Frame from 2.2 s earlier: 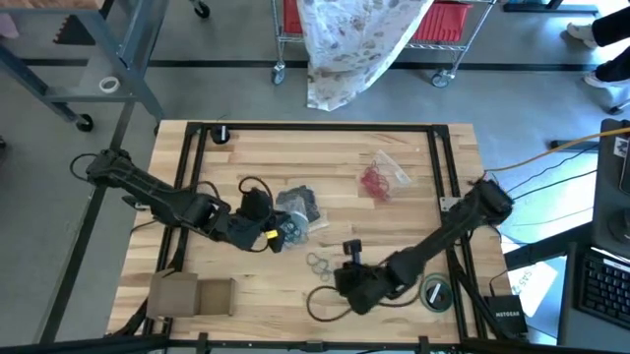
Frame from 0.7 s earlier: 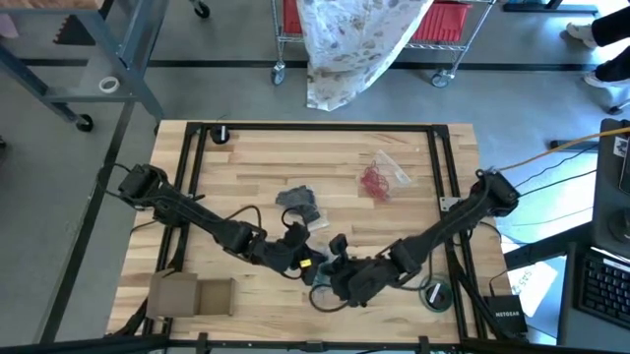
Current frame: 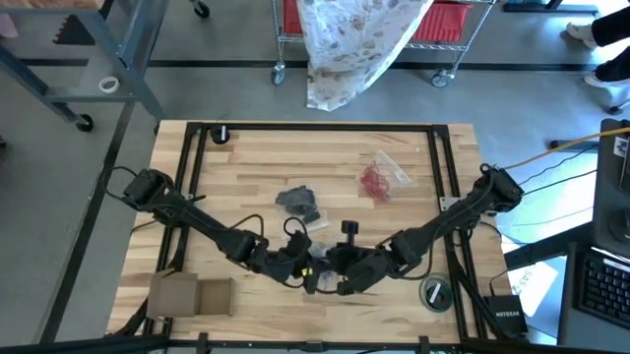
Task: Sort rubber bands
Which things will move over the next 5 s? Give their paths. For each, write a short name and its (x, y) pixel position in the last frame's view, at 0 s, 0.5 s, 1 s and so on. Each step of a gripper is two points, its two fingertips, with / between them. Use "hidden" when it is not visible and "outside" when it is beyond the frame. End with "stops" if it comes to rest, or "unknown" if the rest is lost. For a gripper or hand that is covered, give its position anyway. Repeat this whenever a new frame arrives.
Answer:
clear zip bag with green rubber bands: (319, 262) (323, 264) (328, 265) (312, 266) (293, 258) (292, 259) (291, 261) (291, 263) (293, 264) (293, 261) (296, 257)
robot's left gripper: (329, 267)/(329, 267) (327, 267)/(327, 267) (325, 265)/(325, 265) (311, 265)/(311, 265) (291, 259)/(291, 259) (290, 254)/(294, 260) (289, 261)/(294, 269) (289, 259)/(294, 268) (303, 270)/(307, 278) (301, 267)/(306, 275) (301, 264)/(306, 271)
robot's right gripper: (321, 252)/(321, 252) (326, 266)/(326, 257) (345, 275)/(343, 263) (357, 275)/(356, 264) (344, 275)/(344, 264) (339, 269)/(340, 259) (327, 268)/(329, 258) (326, 262)/(327, 259) (337, 264)/(337, 264) stops

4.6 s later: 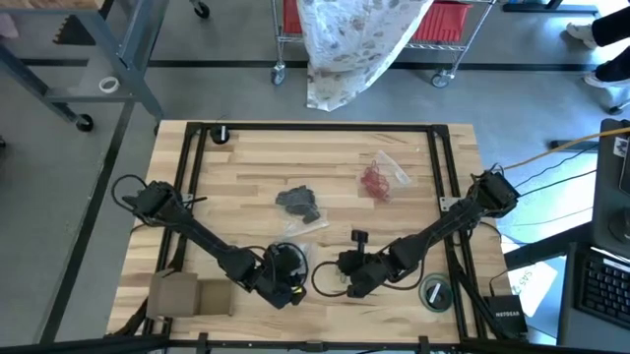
clear zip bag with green rubber bands: (292, 261) (296, 256) (297, 264) (299, 273) (300, 273) (299, 271) (300, 262) (299, 269) (295, 289) (290, 308) (290, 307)
small cluster of green rubber bands: hidden hidden hidden (306, 273) (302, 272) (303, 272) (304, 264) (302, 272) (297, 292) (290, 313) (290, 313)
robot's left gripper: (301, 266)/(307, 274) (301, 265)/(305, 269) (305, 270)/(305, 270) (303, 276)/(303, 276) (303, 276)/(303, 276) (303, 273)/(303, 274) (299, 265)/(299, 265) (302, 272)/(302, 272) (294, 284)/(294, 284) (289, 309)/(289, 309) (289, 308)/(289, 308)
robot's right gripper: (338, 261)/(338, 261) (337, 261)/(337, 261) (323, 267)/(323, 266) (305, 263)/(305, 263) (298, 259)/(298, 259) (303, 261)/(303, 261) (312, 271)/(312, 271) (302, 266)/(302, 265) (328, 274)/(326, 263) (317, 290)/(313, 280) (308, 296)/(305, 289)

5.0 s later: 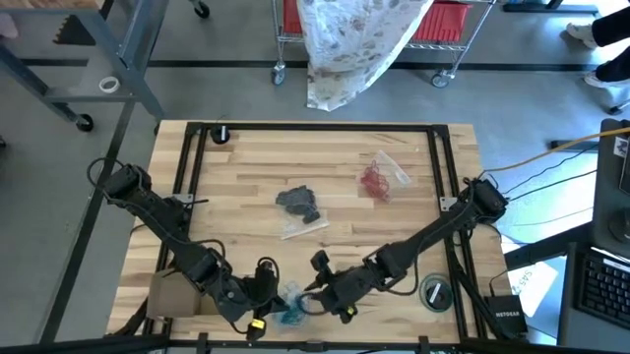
clear zip bag with green rubber bands: (290, 307) (303, 291) (311, 280) (313, 278) (315, 276) (315, 274) (315, 272) (315, 273) (315, 275) (315, 281) (317, 285)
small cluster of green rubber bands: (290, 313) (303, 295) (312, 283) (314, 280) (315, 278) (314, 276) (314, 275) (314, 276) (314, 276) (316, 282) (317, 287)
robot's left gripper: (289, 308)/(289, 308) (281, 300)/(281, 301) (285, 283)/(285, 284) (311, 268)/(312, 282) (317, 259)/(319, 271) (320, 267)/(321, 279) (321, 263)/(322, 275) (318, 265)/(319, 269) (317, 272)/(317, 272) (318, 280)/(318, 280) (320, 282)/(320, 282)
robot's right gripper: (308, 296)/(305, 289) (320, 282)/(319, 282) (332, 275)/(332, 275) (328, 271)/(328, 271) (326, 270)/(326, 270) (326, 268)/(326, 268) (326, 267)/(326, 267) (326, 267)/(326, 267) (323, 272)/(323, 271) (344, 277)/(344, 266) (324, 285)/(324, 273)

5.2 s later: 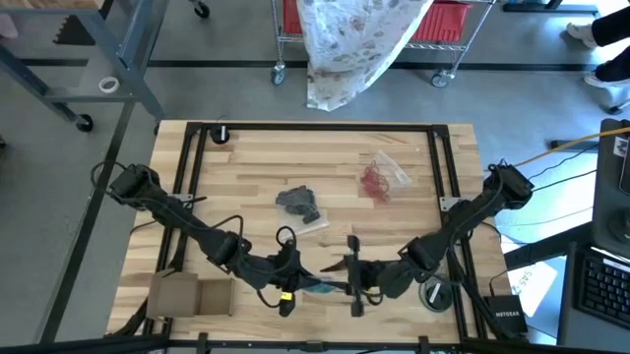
clear zip bag with green rubber bands: (318, 285) (316, 282) (316, 279) (316, 273) (315, 267) (317, 267) (317, 267) (317, 267) (317, 267) (324, 272) (334, 276)
small cluster of green rubber bands: (318, 287) (318, 284) (318, 282) (319, 276) (319, 270) (320, 270) (319, 270) (317, 270) (315, 270) (322, 276) (333, 283)
robot's left gripper: (320, 282)/(320, 282) (320, 282)/(320, 282) (315, 272)/(314, 282) (310, 265)/(309, 275) (311, 256)/(311, 266) (316, 259)/(316, 266) (315, 263)/(315, 263) (316, 265)/(316, 265) (315, 263)/(315, 263) (322, 260)/(322, 260) (335, 272)/(335, 272)
robot's right gripper: (322, 282)/(321, 273) (319, 276)/(319, 276) (319, 276)/(319, 276) (318, 265)/(318, 265) (318, 263)/(318, 263) (318, 262)/(318, 262) (318, 262)/(318, 262) (315, 260)/(315, 258) (323, 265)/(323, 265) (346, 247)/(346, 246) (364, 226)/(364, 225)

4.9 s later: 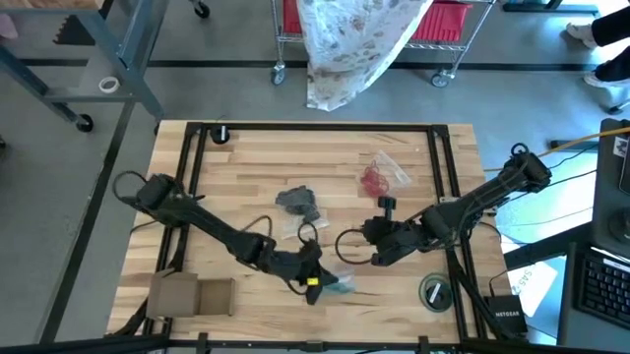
clear zip bag with green rubber bands: (337, 281) (326, 263) (325, 260) (326, 259) (328, 259) (327, 259) (323, 259) (320, 259) (317, 260) stops
small cluster of green rubber bands: (336, 287) (327, 271) (325, 267) (325, 265) (327, 266) (325, 266) (321, 266) (318, 266) (314, 267) stops
robot's left gripper: (337, 279)/(337, 279) (331, 239)/(332, 241) (327, 236)/(328, 245) (316, 241)/(318, 249) (320, 236)/(322, 244) (319, 235)/(320, 236) (317, 237)/(317, 237) (318, 234)/(318, 234) (312, 235)/(312, 235) (315, 242)/(315, 242) (316, 242)/(316, 242)
robot's right gripper: (361, 229)/(361, 228) (358, 227)/(358, 226) (345, 233)/(346, 232) (338, 234)/(338, 233) (335, 228)/(335, 227) (328, 228)/(328, 227) (328, 231)/(328, 231) (326, 231)/(326, 231) (327, 231)/(327, 230) (324, 234)/(324, 233) (325, 237)/(325, 236)

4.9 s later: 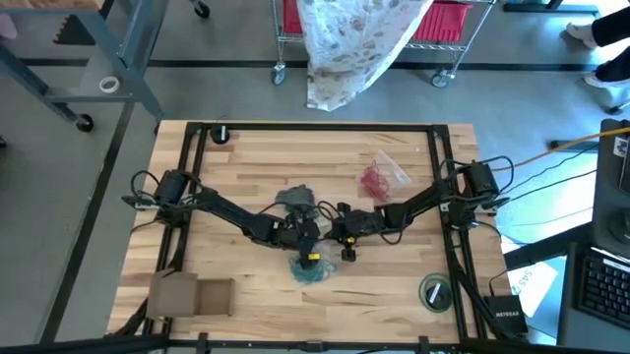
robot's left gripper: (316, 242)/(316, 242) (317, 241)/(317, 242) (314, 238)/(314, 238) (311, 238)/(311, 238) (307, 238)/(307, 238) (308, 240)/(308, 240) (313, 240)/(313, 240) (306, 241)/(306, 241) (301, 240)/(301, 240) (294, 237)/(294, 237) (286, 234)/(286, 235)

